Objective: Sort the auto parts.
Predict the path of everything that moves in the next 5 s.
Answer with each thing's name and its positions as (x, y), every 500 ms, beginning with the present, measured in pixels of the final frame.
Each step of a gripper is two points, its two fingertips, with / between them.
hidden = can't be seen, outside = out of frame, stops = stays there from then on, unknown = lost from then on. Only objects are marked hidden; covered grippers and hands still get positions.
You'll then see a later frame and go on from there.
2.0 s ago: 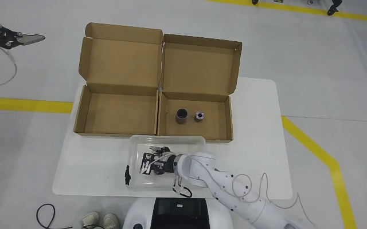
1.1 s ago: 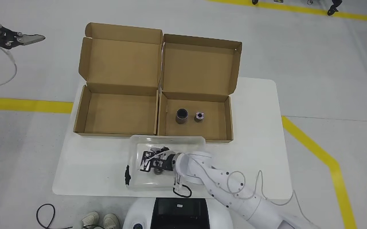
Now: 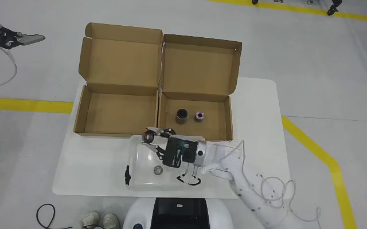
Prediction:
dark metal bearing: (148, 137) (153, 119) (151, 121) (147, 127) hidden hidden hidden hidden (138, 122) stops
robot's right gripper: (142, 144)/(144, 137) (146, 126)/(148, 118) (147, 123)/(150, 115) (139, 133)/(141, 127) (135, 123)/(136, 119) (130, 117)/(131, 113) (129, 119)/(133, 107) (115, 121)/(119, 105) (122, 144)/(125, 124) (147, 168)/(149, 148) (155, 176)/(156, 158)

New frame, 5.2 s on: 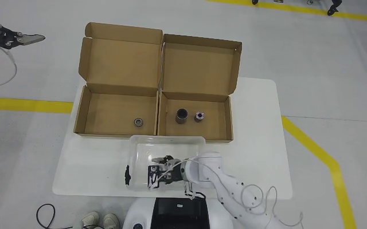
silver roller bearing: hidden hidden (158, 169) hidden hidden hidden (139, 139) (139, 132) (138, 125) hidden hidden
robot's right gripper: (155, 180)/(155, 162) (154, 182)/(154, 162) (157, 179)/(156, 164) (155, 166)/(155, 163) (154, 159)/(155, 155) (146, 155)/(147, 151) (137, 146)/(138, 142) (136, 136)/(137, 131) (137, 131)/(138, 126) (137, 130)/(138, 125) (132, 129)/(133, 126)

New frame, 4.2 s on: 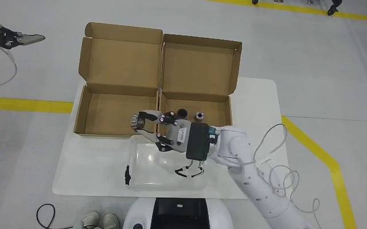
robot's right gripper: (137, 131)/(138, 126) (134, 128)/(136, 124) (132, 127)/(133, 124) (132, 117)/(133, 115) (132, 118)/(135, 111) (118, 118)/(124, 106) (126, 133)/(132, 117) (162, 137)/(177, 115) (195, 148)/(224, 120) (224, 157)/(259, 136) (240, 165)/(280, 147)

